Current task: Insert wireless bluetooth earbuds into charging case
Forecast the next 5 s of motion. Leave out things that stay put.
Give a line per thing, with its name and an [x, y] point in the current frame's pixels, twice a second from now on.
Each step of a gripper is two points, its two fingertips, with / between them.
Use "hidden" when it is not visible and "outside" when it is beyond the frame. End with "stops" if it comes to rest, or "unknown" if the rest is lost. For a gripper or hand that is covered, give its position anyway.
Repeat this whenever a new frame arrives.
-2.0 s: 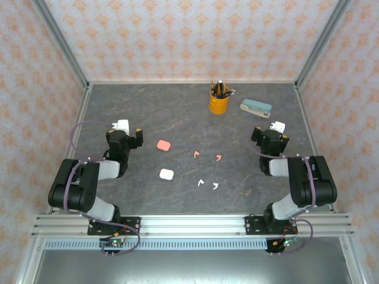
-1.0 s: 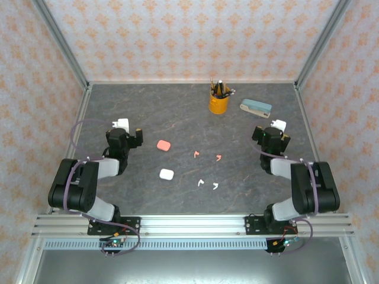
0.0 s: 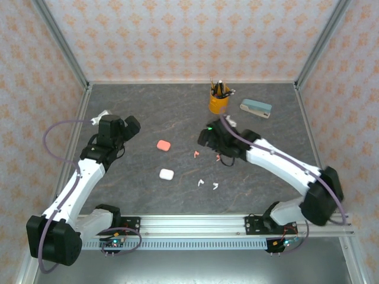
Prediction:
white charging case: [166, 174] [166, 174] [166, 174] [166, 174] [166, 174] [167, 173] [168, 172] [176, 157] [181, 140] [178, 136] [176, 135]
left gripper: [113, 122]/[134, 120] [111, 128]/[131, 129] [105, 130]/[123, 134] [104, 130]/[123, 134] [104, 130]/[123, 134] [105, 131]/[124, 135] [109, 132]/[126, 136] [119, 138]/[135, 140] [144, 145]/[155, 146] [161, 143]/[170, 147] [171, 134]/[178, 138]
right gripper: [201, 140]/[220, 141] [160, 162]/[188, 169] [151, 166]/[181, 175] [150, 170]/[180, 177] [152, 172]/[179, 178] [156, 173]/[177, 178] [159, 171]/[177, 176] [168, 154]/[182, 162] [175, 136]/[187, 145] [173, 130]/[184, 141] [171, 128]/[182, 140]

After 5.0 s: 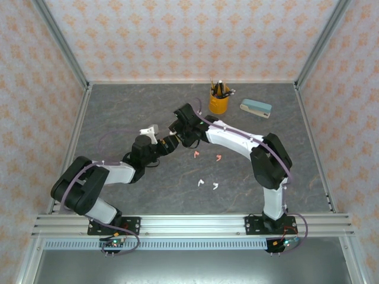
white charging case: [176, 135] [176, 134] [176, 134] [178, 134] [185, 133] [188, 136] [189, 135] [188, 133] [188, 130] [189, 127] [189, 123]
left gripper: [171, 134]/[178, 138] [173, 133]/[179, 136] [175, 133]/[179, 135] [176, 134]/[180, 136] [184, 133]/[188, 135] [187, 136]/[190, 138] [189, 135]/[192, 136] [188, 134]/[191, 135] [188, 131]/[191, 133] [188, 127]/[191, 129] [189, 124]/[192, 126]
right gripper: [171, 128]/[182, 140] [172, 127]/[183, 140] [172, 126]/[184, 141] [188, 113]/[202, 128] [197, 127]/[203, 132] [194, 132]/[199, 137] [193, 134]/[197, 138] [196, 133]/[200, 138] [197, 131]/[201, 136] [196, 127]/[199, 133] [195, 122]/[197, 131]

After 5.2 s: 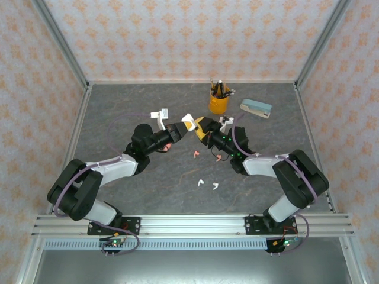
white charging case: [189, 122] [190, 122] [191, 119] [194, 114] [196, 109] [197, 108] [199, 110] [200, 111] [199, 117] [198, 121] [197, 121]
left gripper: [189, 122]/[192, 124] [190, 122]/[193, 125] [189, 120]/[192, 122] [187, 115]/[191, 118] [185, 110]/[189, 113] [181, 110]/[185, 113] [175, 113]/[179, 116] [168, 117]/[173, 119] [181, 120]/[186, 122] [190, 121]/[194, 124] [194, 121]/[195, 125]
right gripper: [195, 121]/[197, 130] [194, 121]/[196, 128] [195, 118]/[197, 123] [197, 112]/[200, 116] [200, 107]/[202, 110] [202, 106]/[204, 108] [203, 107]/[205, 109] [205, 108]/[206, 110] [203, 113]/[204, 115] [201, 116]/[202, 118] [199, 117]/[200, 120]

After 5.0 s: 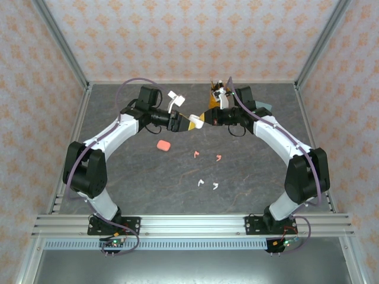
left gripper: [194, 121]/[195, 125] [193, 121]/[196, 126] [191, 121]/[195, 126] [187, 119]/[189, 123] [182, 125]/[182, 128] [187, 120]/[184, 129] [200, 104]/[193, 124] [201, 99]/[213, 116] [154, 83]/[179, 82] [128, 83]/[157, 81] [128, 94]/[155, 92]
right gripper: [199, 117]/[200, 120] [199, 117]/[200, 120] [201, 117]/[202, 119] [202, 117]/[203, 119] [202, 117]/[203, 120] [203, 117]/[204, 119] [206, 117]/[207, 119] [208, 118]/[209, 120] stops

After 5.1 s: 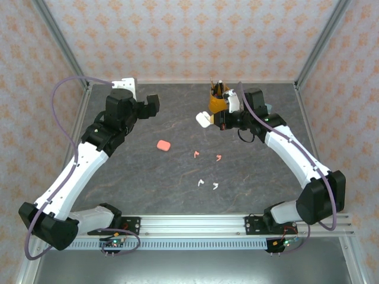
white charging case: [204, 120] [202, 122] [201, 123] [200, 122] [197, 120] stops
left gripper: [128, 96]/[155, 95] [158, 103]/[176, 107] [182, 111]/[194, 119] [189, 114]/[197, 121] [193, 115]/[198, 121] [193, 117]/[197, 122] stops
right gripper: [209, 118]/[210, 121] [207, 120]/[208, 122] [206, 120]/[207, 123] [203, 119]/[205, 121] [200, 118]/[202, 120] [199, 117]/[200, 120] [198, 117]/[199, 120] [198, 117]/[199, 120] [199, 116]/[200, 120] stops

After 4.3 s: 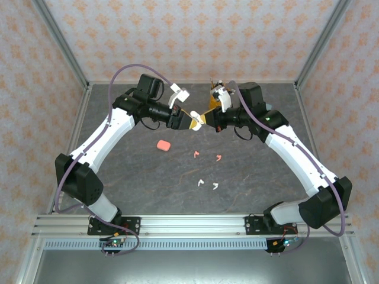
white charging case: [196, 121] [196, 121] [196, 121] [191, 122] [181, 123] [174, 122] [171, 121] [168, 119] [164, 118] [160, 117] [158, 117]
left gripper: [194, 118]/[197, 123] [194, 119]/[197, 124] [194, 120]/[197, 125] [189, 122]/[192, 127] [179, 124]/[184, 128] [171, 125]/[178, 128] [167, 123]/[176, 127] [164, 121]/[173, 125] [159, 120]/[169, 124] [155, 119]/[166, 123] [154, 119]/[164, 122]
right gripper: [200, 115]/[201, 120] [200, 114]/[200, 119] [200, 113]/[200, 119] [209, 111]/[208, 118] [221, 127]/[217, 133] [219, 148]/[213, 154] [211, 162]/[204, 164] [205, 173]/[197, 172] [203, 181]/[194, 178] [203, 184]/[193, 181] [203, 184]/[195, 182]

